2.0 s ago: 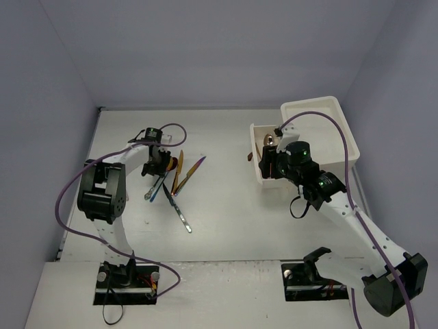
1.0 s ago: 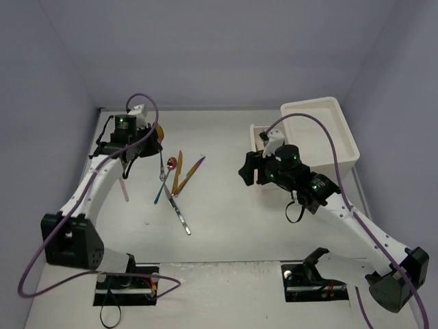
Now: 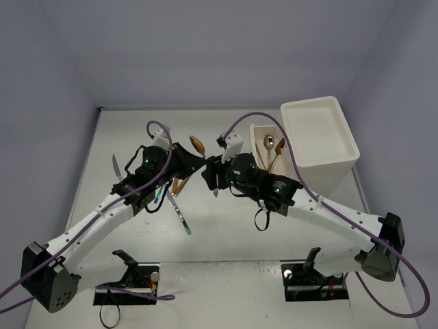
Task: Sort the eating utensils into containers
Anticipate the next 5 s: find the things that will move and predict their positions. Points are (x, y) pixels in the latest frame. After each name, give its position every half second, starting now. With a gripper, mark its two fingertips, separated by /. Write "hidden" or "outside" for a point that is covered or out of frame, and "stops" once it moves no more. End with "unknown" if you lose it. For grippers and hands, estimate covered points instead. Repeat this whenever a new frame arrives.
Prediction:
gold spoon with ornate handle: (204, 163) (207, 161) (230, 152) (260, 144) (265, 148) (271, 153) (274, 156) stops
iridescent spoon with blue handle: (166, 178) (166, 178) (166, 178) (166, 178) (166, 178) (166, 178) (166, 178) (164, 178) (158, 157) (184, 158) (196, 163)
robot's left gripper: (205, 160)/(205, 160) (207, 161)/(207, 161) (184, 166)/(196, 163) (154, 172)/(170, 173) (150, 177)/(165, 179) (156, 171)/(165, 173) (162, 175)/(169, 177) (167, 175)/(167, 175) (151, 160)/(151, 160) (185, 153)/(185, 153) (198, 156)/(198, 156)
robot's right gripper: (204, 173)/(214, 169) (208, 173)/(208, 173) (224, 167)/(224, 167) (266, 152)/(266, 152) (262, 155)/(272, 154) (262, 145)/(276, 142) (260, 151)/(274, 147) (259, 151)/(274, 148) (243, 161)/(258, 156) (195, 182)/(211, 172) (195, 181)/(208, 174)

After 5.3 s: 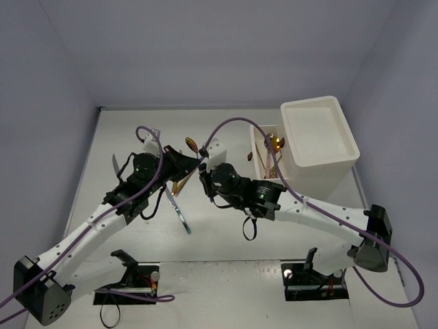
iridescent spoon with blue handle: (200, 166) (198, 166) (231, 148) (269, 143) (261, 156) (261, 156) hidden (261, 156) (261, 156) (261, 156) hidden
robot's left gripper: (198, 160)/(198, 160) (195, 162)/(199, 159) (170, 160)/(184, 157) (141, 167)/(163, 170) (146, 178)/(166, 181) (144, 177)/(164, 181) (144, 178)/(164, 181) (145, 178)/(165, 182) (186, 171)/(200, 178) (225, 156)/(236, 165) (245, 158)/(252, 168)
robot's right gripper: (201, 178)/(204, 176) (205, 175)/(205, 175) (235, 158)/(235, 158) (269, 150)/(269, 150) (256, 156)/(265, 154) (233, 163)/(242, 160) (242, 157)/(252, 155) (253, 155)/(263, 154) (283, 127)/(296, 127) (288, 132)/(296, 133) (287, 134)/(289, 134)

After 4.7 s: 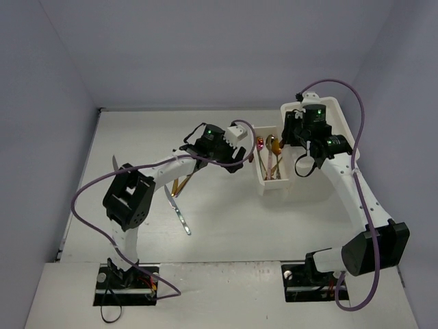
white drawer with brown pull: (270, 158) (280, 156) (290, 155) stops
white drawer with brown pull: hidden hidden (291, 167) (291, 167) (291, 167) (291, 167) (291, 167) (291, 167) (284, 167) (271, 167) (266, 167)
robot's left gripper: (232, 155)/(242, 165) (249, 157)/(256, 168) (270, 155)/(276, 166) (281, 148)/(285, 160) (272, 156)/(275, 168) (268, 165)/(272, 177) (273, 159)/(276, 169) (274, 170)/(274, 170) (268, 170)/(268, 170) (247, 171)/(247, 171) (236, 168)/(236, 169)

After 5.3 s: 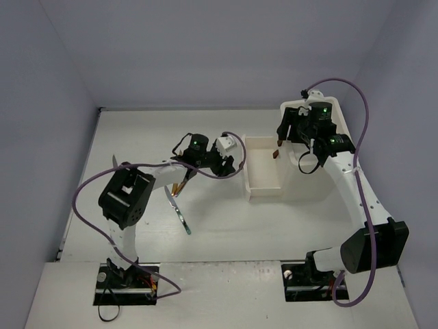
silver knife with green handle: (177, 208) (177, 208) (177, 208) (175, 209) (173, 209) (188, 179) (246, 153) (254, 163) stops
robot's left gripper: (230, 161)/(235, 169) (170, 125)/(189, 132) (101, 178)/(129, 175) (104, 191)/(130, 187) stops
robot's right gripper: (279, 130)/(293, 132) (250, 130)/(268, 126) (193, 192)/(208, 182) (181, 226)/(192, 218) (179, 220)/(180, 219) (191, 189)/(192, 189) (255, 164)/(256, 164) (257, 172)/(259, 172) (225, 166)/(240, 164) (194, 174)/(213, 171) (185, 174)/(203, 174)

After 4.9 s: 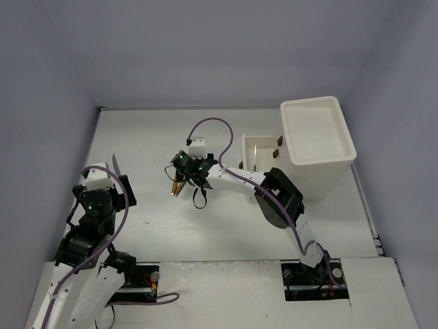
iridescent knife with purple tip: (190, 176) (190, 176) (192, 179) (194, 184) (194, 184) (195, 182) (198, 179) (235, 150) (263, 162) stops
robot's right gripper: (186, 174)/(205, 174) (182, 178)/(202, 177) (195, 189)/(215, 185) (204, 200)/(219, 194) (200, 192)/(208, 189) (198, 187)/(203, 185) (200, 186)/(201, 186) (239, 151)/(240, 151) (265, 165)/(265, 165) (259, 170)/(260, 170) (261, 162)/(262, 162)

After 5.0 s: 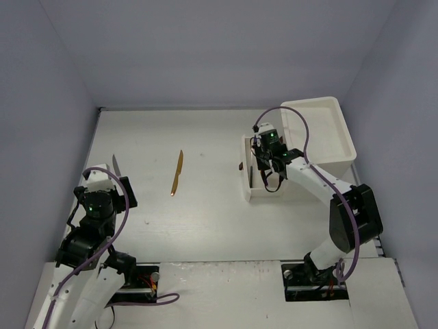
silver knife with green handle: (251, 166) (251, 166) (251, 166) (256, 167) (260, 168) stops
iridescent knife with purple tip: (260, 162) (257, 158) (255, 169) (262, 169) (270, 170) stops
gold knife: (177, 173) (177, 173) (177, 173) (177, 173) (177, 173) (177, 173) (177, 173) hidden (204, 199) stops
robot's right gripper: (261, 163)/(262, 163) (258, 165)/(259, 165) (256, 168)/(257, 168) (261, 168)/(269, 167) (222, 153)/(238, 150) (181, 179)/(198, 175) (174, 180)/(187, 177) (190, 188)/(192, 187) (205, 209)/(211, 207) (201, 206)/(205, 204) (198, 203)/(206, 200)

